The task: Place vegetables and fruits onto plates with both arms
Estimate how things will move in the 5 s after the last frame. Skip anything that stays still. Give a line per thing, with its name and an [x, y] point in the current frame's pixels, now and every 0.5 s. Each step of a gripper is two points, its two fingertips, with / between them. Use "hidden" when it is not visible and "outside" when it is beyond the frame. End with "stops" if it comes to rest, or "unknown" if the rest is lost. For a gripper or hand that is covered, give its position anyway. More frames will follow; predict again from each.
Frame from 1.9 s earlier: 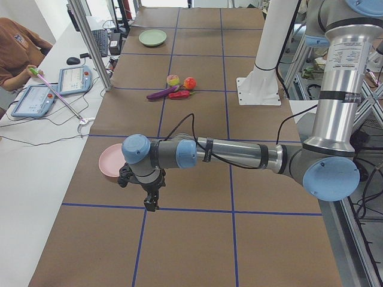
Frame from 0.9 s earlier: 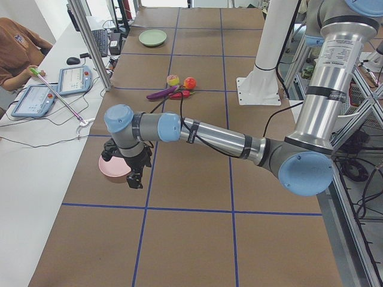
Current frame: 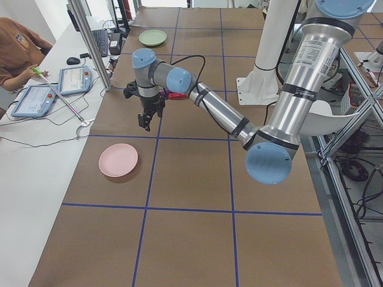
purple eggplant: [163, 93] [163, 93] [163, 93] [163, 93] [163, 92] [161, 90] [160, 88] [148, 80] [137, 89] [125, 100] [117, 115]
robot's left gripper: [150, 127]/[161, 115] [161, 103]/[165, 91] [157, 91]/[157, 80] [155, 93]/[154, 83] [156, 98]/[155, 89] [158, 100]/[157, 92] [155, 95]/[154, 91] [143, 87]/[142, 83] [131, 85]/[131, 81] [118, 101]/[118, 97] [105, 124]/[106, 119]
robot's right gripper: [189, 9]/[190, 6] [189, 10]/[189, 7] [189, 11]/[189, 8] [188, 10]/[188, 7] [187, 10]/[187, 7] [187, 9]/[187, 6] [185, 8]/[185, 5] [178, 7]/[178, 4] [171, 19]/[172, 17] [169, 35]/[171, 31] [165, 51]/[168, 46]

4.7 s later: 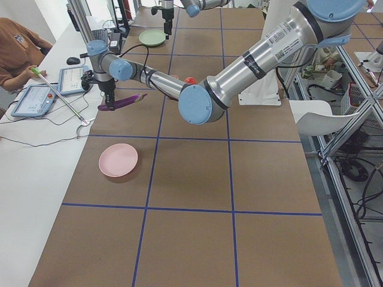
purple eggplant: [121, 103] [114, 121] [107, 136] [105, 140] [104, 143] [104, 143] [108, 148] [113, 155] [118, 162] [119, 165] [119, 167]
yellow-pink peach: [173, 81] [173, 81] [173, 81] [173, 81] [173, 81] [173, 81] [168, 73] [161, 62] [154, 51] [150, 44] [147, 34]
robot's left gripper: [113, 110]/[114, 105] [102, 131]/[103, 126] [96, 146]/[98, 140] [94, 150]/[96, 144] [93, 150]/[95, 145] [93, 150]/[95, 145] [95, 153]/[97, 147] [102, 160]/[104, 156] [106, 168]/[109, 163] [105, 170]/[111, 160] [102, 162]/[108, 152]
robot's right gripper: [168, 41]/[170, 37] [163, 57]/[168, 52] [166, 72]/[170, 65] [171, 80]/[175, 72] [172, 83]/[175, 75] [173, 85]/[176, 77] [172, 85]/[175, 79] [163, 71]/[167, 65] [154, 58]/[159, 53] [149, 49]/[154, 45] [147, 39]/[150, 34]

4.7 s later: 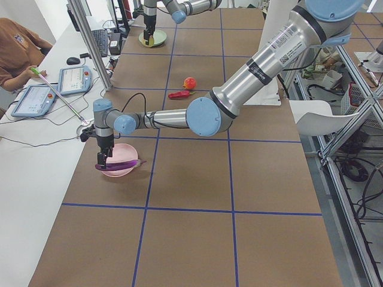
yellow-pink peach: [149, 41] [146, 31] [146, 28] [148, 30] [151, 33] [155, 37] stops
robot's left gripper: [104, 168]/[110, 158] [102, 158]/[108, 147] [110, 130]/[114, 118] [133, 102]/[134, 91] [151, 91]/[150, 81] [154, 91]/[153, 81] [158, 91]/[157, 81] [168, 95]/[167, 85] [178, 96]/[177, 87] [181, 99]/[180, 91] [182, 100]/[181, 92]
robot's right gripper: [148, 46]/[152, 41] [147, 36]/[148, 30] [146, 32]/[146, 25] [147, 33]/[147, 27] [154, 39]/[154, 33] [158, 43]/[158, 36] [155, 37]/[154, 29] [153, 31]/[153, 24] [154, 30]/[155, 24] [155, 31]/[157, 26] [156, 32]/[158, 28]

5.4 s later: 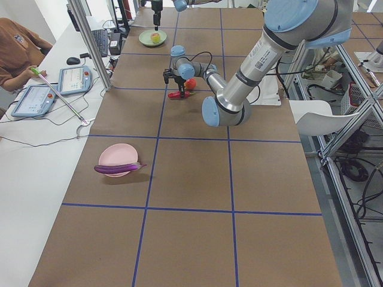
red chili pepper: [180, 94] [165, 97] [152, 100] [140, 102] [132, 105] [128, 107] [121, 114] [115, 121] [113, 130] [111, 140] [110, 152]
red pomegranate: [190, 83] [190, 83] hidden hidden [190, 83] [190, 83] [190, 83] [188, 82] [183, 76] [178, 71] [169, 61]
robot's left gripper: [181, 97]/[180, 94] [166, 100]/[165, 97] [152, 103]/[152, 100] [140, 107]/[140, 103] [133, 110]/[134, 106] [131, 111]/[132, 108] [128, 116]/[129, 112] [116, 124]/[117, 120] [113, 131]/[114, 127] [112, 143]/[113, 140] [109, 149]/[111, 146]
robot's right gripper: [158, 31]/[160, 27] [160, 36]/[163, 32] [166, 53]/[170, 48] [174, 69]/[177, 63] [179, 79]/[183, 71] [184, 83]/[187, 76] [187, 86]/[190, 78] [190, 88]/[193, 80] [188, 86]/[190, 79] [179, 75]/[182, 70] [170, 66]/[174, 61]

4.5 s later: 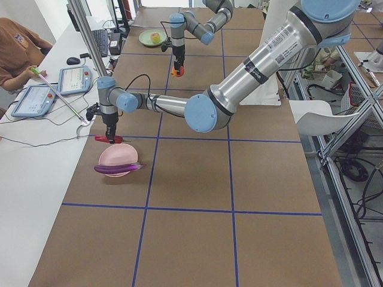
red chili pepper: [111, 139] [110, 152] [109, 158] stops
red pomegranate: [178, 71] [170, 62] [162, 49] [155, 34] [147, 20] [148, 21] [149, 24] [150, 27] [150, 29] [150, 31] [150, 32]
robot's left gripper: [112, 143]/[113, 140] [109, 149]/[111, 146] [105, 144]/[111, 135] [108, 123]/[113, 114] [117, 107]/[120, 98] [125, 99]/[128, 90] [127, 98]/[130, 88] [128, 98]/[131, 89] [129, 98]/[131, 88] [135, 96]/[138, 85] [149, 110]/[153, 99]
robot's right gripper: [179, 75]/[182, 70] [170, 66]/[174, 61] [160, 53]/[164, 49] [153, 36]/[155, 32] [150, 24]/[151, 19] [150, 24]/[150, 19] [151, 28]/[151, 22] [153, 33]/[152, 27] [152, 33]/[151, 25] [151, 24]/[151, 17] [161, 8]/[161, 3]

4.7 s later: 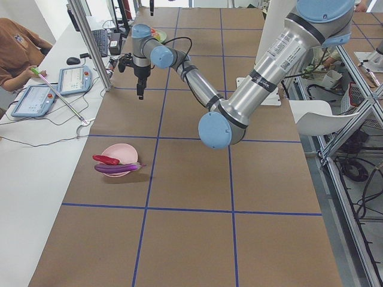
robot's left gripper: [141, 99]/[144, 88] [150, 119]/[155, 107] [142, 146]/[151, 132] [135, 187]/[146, 168] [150, 215]/[160, 194] [152, 214]/[161, 193] [157, 202]/[164, 181] [160, 202]/[167, 181] stops
robot's right gripper: [153, 18]/[153, 11] [166, 4]/outside [177, 2]/outside [183, 5]/[185, 2] [186, 6]/[187, 3] [188, 8]/[189, 4] [189, 10]/[190, 5] [190, 7]/[191, 3] stops

